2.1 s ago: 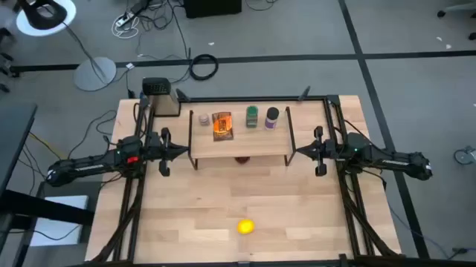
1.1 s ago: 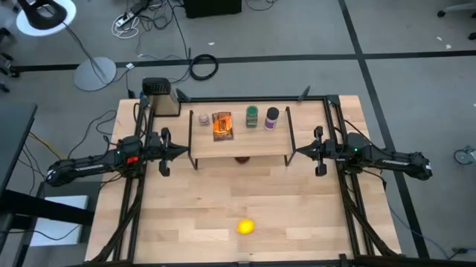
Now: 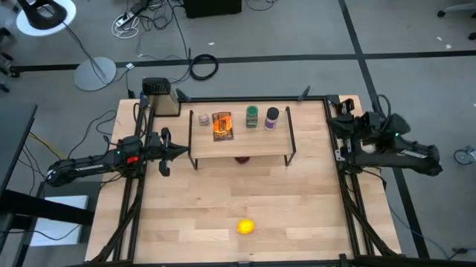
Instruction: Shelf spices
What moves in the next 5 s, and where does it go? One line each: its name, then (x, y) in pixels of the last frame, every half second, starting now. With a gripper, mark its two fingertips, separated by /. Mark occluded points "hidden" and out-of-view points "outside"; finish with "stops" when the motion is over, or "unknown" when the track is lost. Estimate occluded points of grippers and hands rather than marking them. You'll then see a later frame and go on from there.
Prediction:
purple spice jar with black lid: (271, 118) (271, 118) (271, 118) (271, 118) (271, 118) (271, 118) (273, 117) (270, 130) (258, 166) (242, 188) (239, 192)
robot's right gripper: (323, 121)/(323, 120) (291, 114)/(291, 114) (269, 107)/(269, 107) (274, 111)/(275, 110) (271, 115)/(278, 101) (264, 118)/(274, 102) (268, 118)/(273, 109) (266, 130)/(270, 121) (255, 170)/(255, 159) (238, 192)/(238, 182) (237, 196)/(237, 182)

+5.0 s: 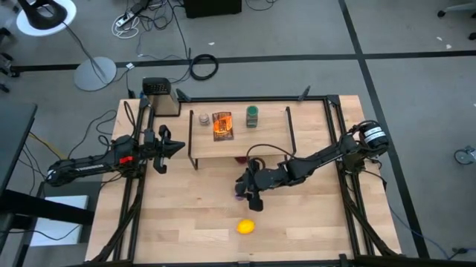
spice jar with green lid: (252, 116) (252, 116) (252, 116) (252, 116) (252, 116) (252, 116) (252, 116) (253, 116) (255, 133) (260, 162) (264, 190)
robot's right gripper: (237, 196)/(237, 182) (236, 194)/(236, 178) (240, 156)/(245, 139) (246, 121)/(255, 107) (247, 115)/(256, 102) (248, 116)/(256, 103) (247, 117)/(254, 105) (241, 116)/(248, 106) (245, 120)/(250, 112) (250, 180)/(251, 168) (253, 192)/(255, 182)

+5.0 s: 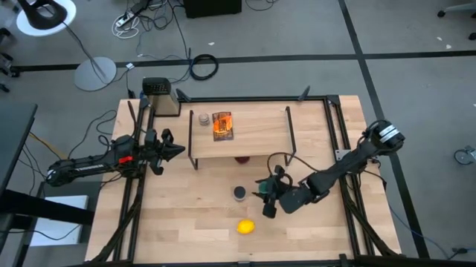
orange seasoning packet: (222, 126) (222, 126) (222, 126) (222, 126) (222, 126) (222, 126) (222, 126) (220, 139) (217, 162) (216, 182) (220, 194)
robot's right gripper: (253, 192)/(255, 182) (254, 193)/(257, 185) (251, 195)/(255, 182) (250, 192)/(253, 177) (245, 161)/(251, 146) (225, 136)/(233, 122) (216, 139)/(224, 126) (220, 139)/(222, 135) (219, 147)/(219, 147) (224, 191)/(224, 190) (222, 196)/(222, 193)

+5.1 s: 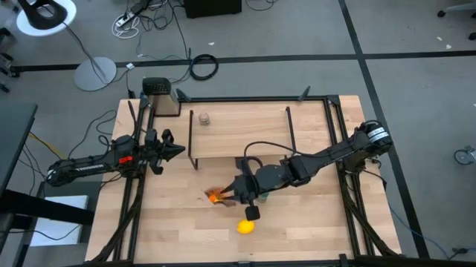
orange seasoning packet: (220, 197) (224, 211) stops
small clear shaker: (204, 119) (204, 119) (204, 119) (204, 119) (204, 119) hidden hidden hidden (209, 122) (207, 155) hidden
robot's left gripper: (185, 149)/(185, 149) (185, 149)/(185, 149) (179, 141)/(179, 142) (183, 121)/(183, 121) (210, 100)/(216, 114) (205, 104)/(214, 121) (207, 112)/(214, 125) (208, 119)/(211, 126) (213, 118)/(216, 126) (218, 151)/(216, 162) (215, 195)/(211, 205)
robot's right gripper: (222, 199)/(221, 193) (213, 173)/(216, 156) (212, 155)/(215, 140) (243, 146)/(249, 127) (267, 146)/(276, 130) (269, 147)/(278, 132) stops

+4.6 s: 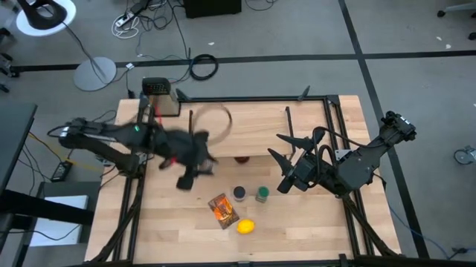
small clear shaker: (206, 166) hidden hidden (207, 224) (222, 219) hidden hidden hidden hidden hidden hidden
robot's left gripper: (218, 165)/(215, 175) (215, 198)/(212, 207) (235, 202)/(232, 212) (217, 228)/(205, 236) (239, 209)/(232, 219) (214, 190)/(213, 199) (204, 187)/(205, 196) (211, 190)/(212, 198) (217, 159)/(217, 169) (209, 119)/(211, 128) (210, 118)/(212, 126)

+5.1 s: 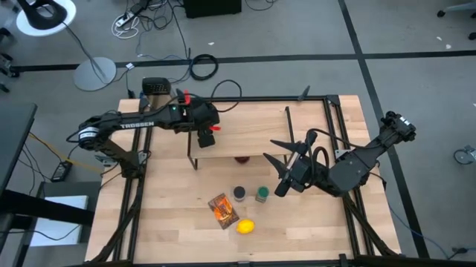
robot's left gripper: (209, 118)/(211, 126) (209, 121)/(211, 129) (205, 117)/(207, 125) (206, 115)/(209, 124) (206, 112)/(211, 122) (207, 130)/(208, 142) (215, 188)/(210, 200) (220, 202)/(215, 213) (223, 204)/(218, 214) (223, 206)/(220, 212) (218, 207)/(218, 208)

